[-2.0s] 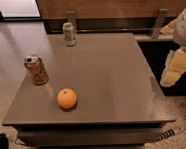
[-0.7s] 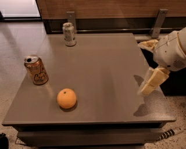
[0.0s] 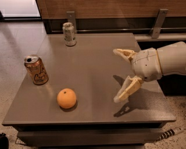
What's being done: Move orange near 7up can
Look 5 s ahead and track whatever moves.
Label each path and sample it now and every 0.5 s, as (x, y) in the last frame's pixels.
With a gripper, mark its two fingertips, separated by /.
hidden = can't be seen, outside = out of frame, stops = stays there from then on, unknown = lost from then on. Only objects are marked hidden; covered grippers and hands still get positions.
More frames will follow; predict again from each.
robot gripper: (114, 51)/(115, 100) (110, 50)/(112, 100) (101, 56)/(100, 104) (92, 61)/(90, 108) (84, 64)/(80, 111) (78, 71)/(73, 119) (74, 77)/(69, 127) (64, 78)/(59, 125) (57, 84)/(54, 117) (55, 90)/(52, 111) (54, 92)/(52, 111)

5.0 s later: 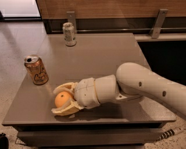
orange: (65, 101) (68, 96) (80, 76) (93, 48) (101, 18) (100, 10) (100, 10) (101, 13) (102, 21) (97, 26) (92, 32)
robot gripper: (54, 92)/(52, 111) (57, 87)/(55, 105) (68, 66)/(66, 85) (82, 38)/(79, 56) (91, 7)/(86, 22) (91, 0)/(85, 7) (92, 0)/(86, 6) (94, 3)/(88, 9) (97, 12)/(90, 18) (92, 17)/(85, 24) (88, 24)/(82, 31)

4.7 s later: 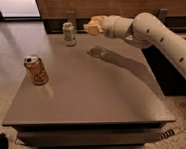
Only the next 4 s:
orange: (95, 28) (91, 34) (90, 40) (89, 45) (88, 48) (87, 48) stops
robot gripper: (91, 19)/(84, 26) (87, 26)/(81, 33) (86, 32)/(79, 40) (86, 37)/(79, 44) (85, 41)/(78, 48) (84, 41)/(77, 48) (83, 41)/(76, 48) (84, 40)/(75, 49) (88, 37)/(71, 52)

